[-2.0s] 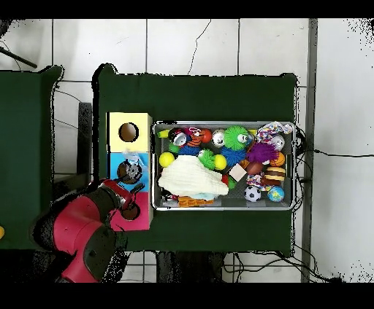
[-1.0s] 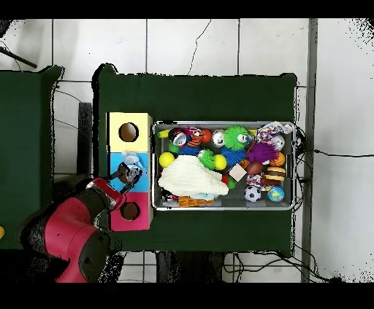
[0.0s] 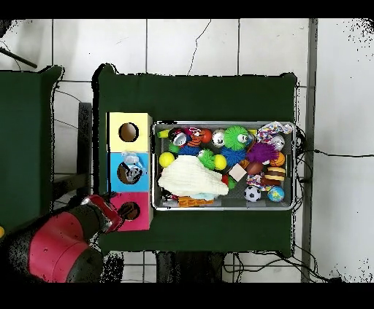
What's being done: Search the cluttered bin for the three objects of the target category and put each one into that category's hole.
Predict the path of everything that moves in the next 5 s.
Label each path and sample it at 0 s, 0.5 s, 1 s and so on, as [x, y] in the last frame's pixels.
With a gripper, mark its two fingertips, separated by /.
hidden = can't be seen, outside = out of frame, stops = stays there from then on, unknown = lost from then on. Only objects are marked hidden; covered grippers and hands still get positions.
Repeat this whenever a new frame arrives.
gripper: [120, 194]/[130, 203] [136, 190]/[147, 200] [158, 175]/[169, 186] [162, 175]/[172, 185] [159, 169]/[170, 178] [156, 157]/[167, 166] [157, 152]/[168, 161] [158, 151]/[169, 160] [155, 151]/[167, 159] stops

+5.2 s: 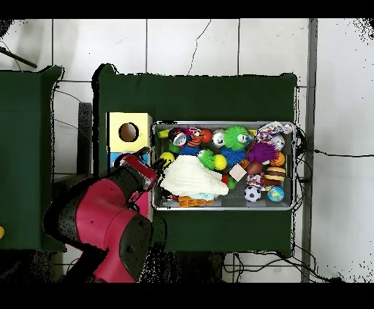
gripper: [153, 150]/[165, 158] [153, 150]/[165, 158] [153, 150]/[165, 158] [152, 148]/[164, 156] [152, 146]/[164, 153] [154, 144]/[166, 151] [157, 145]/[168, 152] [158, 145]/[169, 152] [159, 145]/[170, 152] [157, 146]/[167, 152] [154, 147]/[165, 153]

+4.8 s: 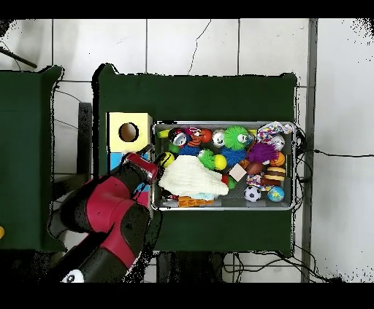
gripper: [155, 147]/[166, 153] [154, 147]/[165, 153] [154, 146]/[165, 152] [153, 145]/[164, 150] [153, 145]/[164, 150] [155, 147]/[166, 153] [155, 151]/[165, 157] [149, 156]/[160, 161] [149, 156]/[159, 162] [148, 154]/[158, 160] [145, 154]/[155, 160]

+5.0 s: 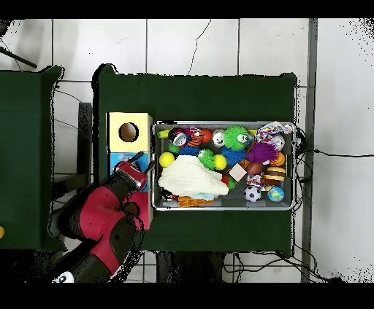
gripper: [145, 154]/[155, 161] [148, 157]/[158, 163] [150, 158]/[160, 164] [154, 160]/[164, 167] [154, 159]/[164, 167] [149, 157]/[160, 165] [149, 159]/[159, 166] [154, 163]/[164, 172] [156, 168]/[166, 177] [153, 172]/[162, 181] [141, 163]/[151, 172]

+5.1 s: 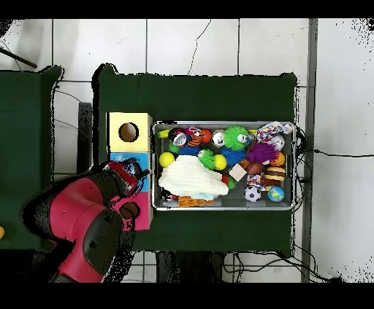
gripper: [139, 161]/[150, 169] [132, 153]/[143, 161] [126, 148]/[137, 155] [126, 151]/[136, 158] [127, 152]/[137, 158] [128, 153]/[138, 159] [129, 154]/[139, 160] [130, 154]/[140, 161] [130, 154]/[140, 161] [127, 156]/[137, 162] [127, 157]/[136, 163]

